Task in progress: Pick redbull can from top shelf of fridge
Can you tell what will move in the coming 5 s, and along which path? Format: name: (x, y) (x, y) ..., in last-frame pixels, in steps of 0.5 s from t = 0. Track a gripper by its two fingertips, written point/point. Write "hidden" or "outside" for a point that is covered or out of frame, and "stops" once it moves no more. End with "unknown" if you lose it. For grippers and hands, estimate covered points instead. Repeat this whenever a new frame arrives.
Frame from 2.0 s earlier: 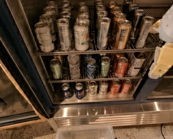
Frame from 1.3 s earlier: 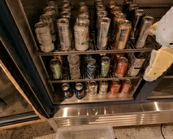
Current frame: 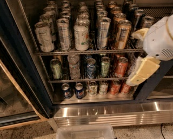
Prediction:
robot gripper with yellow fingers: (127, 84)/(132, 35) (104, 84)/(113, 37) (93, 81)/(105, 33) (87, 83)/(102, 35) (73, 90)/(94, 40) (65, 91)/(87, 42) (60, 91)/(85, 43) (52, 93)/(79, 45) (48, 91)/(76, 44) (51, 77)/(84, 34) (65, 43)/(109, 12)

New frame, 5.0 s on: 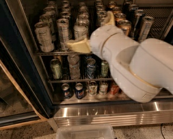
robot gripper with yellow fingers: (65, 43)/(109, 12) (71, 43)/(116, 15) (73, 42)/(119, 15) (70, 51)/(117, 30) (52, 60)/(96, 36) (50, 60)/(95, 36) (41, 62)/(88, 38) (27, 63)/(74, 41) (23, 62)/(70, 37) (23, 58)/(73, 32) (25, 53)/(76, 26)

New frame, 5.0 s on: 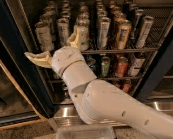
robot gripper with yellow fingers: (25, 53)/(76, 26) (24, 53)/(74, 26) (23, 54)/(74, 28) (22, 56)/(74, 31) (22, 56)/(73, 33) (23, 55)/(73, 34) (24, 53)/(75, 36) (24, 53)/(75, 36) (23, 53)/(74, 36) (27, 49)/(69, 37) (31, 47)/(68, 37)

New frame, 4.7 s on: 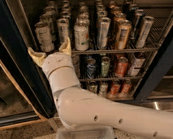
robot gripper with yellow fingers: (29, 48)/(68, 37) (31, 47)/(69, 37) (34, 46)/(69, 36) (32, 46)/(70, 36) (33, 46)/(69, 36) (35, 45)/(68, 37) (39, 44)/(64, 37) (41, 43)/(62, 38) (41, 42)/(65, 36) (45, 40)/(67, 34) (48, 39)/(69, 33)

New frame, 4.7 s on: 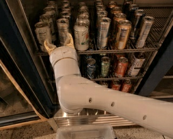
slim silver Red Bull can: (64, 35) (64, 35) (64, 34) (64, 34) (64, 34) (63, 33) (62, 34) (60, 34) (59, 33) stops
robot gripper with yellow fingers: (46, 40)/(68, 33) (49, 38)/(70, 32) (52, 37)/(71, 31) (54, 35)/(72, 31) (55, 35)/(71, 31) (56, 35)/(70, 31) (54, 35)/(69, 31) (52, 34)/(68, 30) (51, 32)/(67, 28) stops

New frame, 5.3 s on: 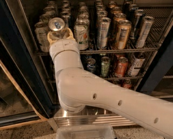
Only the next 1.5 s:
slim silver Red Bull can: (59, 32) (62, 32) (65, 33) (67, 33)
robot gripper with yellow fingers: (50, 32)/(68, 28) (52, 32)/(71, 29) (54, 32)/(73, 30) (55, 33)/(75, 31)

